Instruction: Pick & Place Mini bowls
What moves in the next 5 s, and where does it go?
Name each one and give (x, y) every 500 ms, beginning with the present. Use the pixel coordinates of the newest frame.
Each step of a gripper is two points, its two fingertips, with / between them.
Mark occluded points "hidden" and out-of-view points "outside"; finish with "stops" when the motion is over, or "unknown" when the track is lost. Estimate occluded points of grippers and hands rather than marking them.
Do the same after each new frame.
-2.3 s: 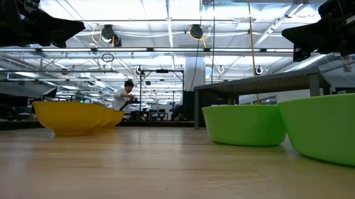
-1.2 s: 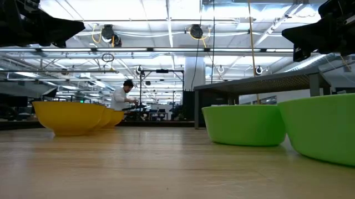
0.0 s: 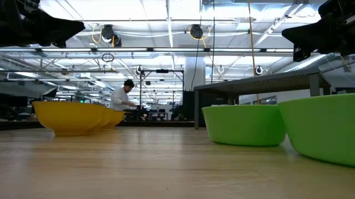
robot's left gripper: (85, 26)/(83, 25) (85, 26)/(83, 25) (85, 26)/(83, 25) (85, 20)/(84, 18) (89, 46)/(90, 45) (95, 70)/(99, 70) (90, 100)/(99, 98) (87, 109)/(96, 108) (86, 114)/(94, 114) (90, 114)/(93, 114) (89, 116)/(91, 116)

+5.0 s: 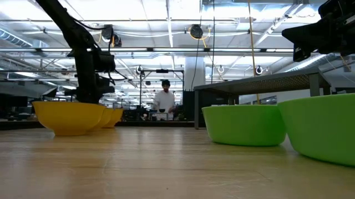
yellow mini bowl with patterned interior: (107, 118) (117, 90) (134, 43) (154, 9) (171, 2) (175, 6) (178, 11) (175, 18) (173, 21) (174, 18) (178, 17)
robot's left gripper: (89, 116)/(91, 116) (109, 83)/(109, 83) (128, 28)/(128, 28) outside outside outside outside (159, 0)/(159, 0) (158, 6)/(158, 6) (160, 3)/(160, 3) (160, 2)/(160, 2)
robot's right gripper: (282, 37)/(282, 37) (281, 37)/(281, 37) (281, 37)/(281, 37) (282, 37)/(282, 37) (282, 30)/(282, 30) (282, 27)/(282, 27) outside (198, 7)/(200, 9) (194, 6)/outside (192, 19)/(204, 16) (193, 16)/(196, 16)

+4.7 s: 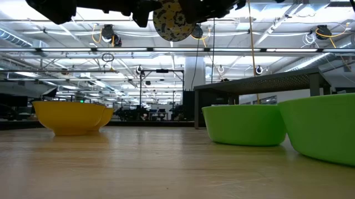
yellow mini bowl with patterned interior: (175, 18) (180, 17) (178, 25) (196, 19) (210, 30) (221, 51) (233, 73) (231, 74) stops
robot's left gripper: (160, 2)/(160, 2) (161, 3)/(162, 3) (161, 2)/(172, 7) outside/(172, 7) (160, 9)/(173, 17) (160, 12)/(173, 21) (160, 12)/(173, 21) (160, 12)/(173, 21) (160, 12)/(173, 21) (160, 13)/(173, 21) (153, 16)/(157, 19)
robot's right gripper: (190, 21)/(201, 18) (195, 16)/(196, 16) (192, 17)/(192, 17) (216, 11)/(216, 11) (228, 44)/(228, 44) (233, 64)/(233, 64) (242, 74)/(242, 74) (237, 75)/(239, 76) (238, 76)/(241, 77) (239, 65)/(243, 66) (238, 16)/(239, 21)

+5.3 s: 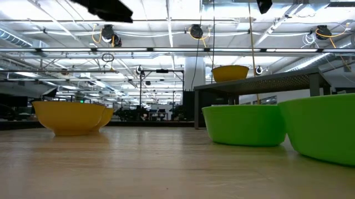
robot's left gripper: (132, 23)/(131, 17) (110, 39)/(109, 32) (103, 63)/(107, 54) (91, 89)/(98, 74) (65, 110)/(85, 103) (57, 122)/(75, 119) (63, 121)/(80, 118) (63, 121)/(80, 118) (63, 120)/(80, 118) (73, 117)/(92, 113) (74, 118)/(92, 113)

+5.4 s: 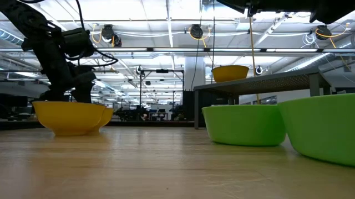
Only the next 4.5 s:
robot's left gripper: (76, 118)/(91, 113) (75, 118)/(88, 115) (78, 117)/(85, 115) (79, 117)/(84, 115) (77, 118)/(82, 116) (73, 120)/(79, 118) (73, 120)/(79, 118) (73, 119)/(79, 118) (71, 121)/(78, 118) (67, 114)/(75, 112)

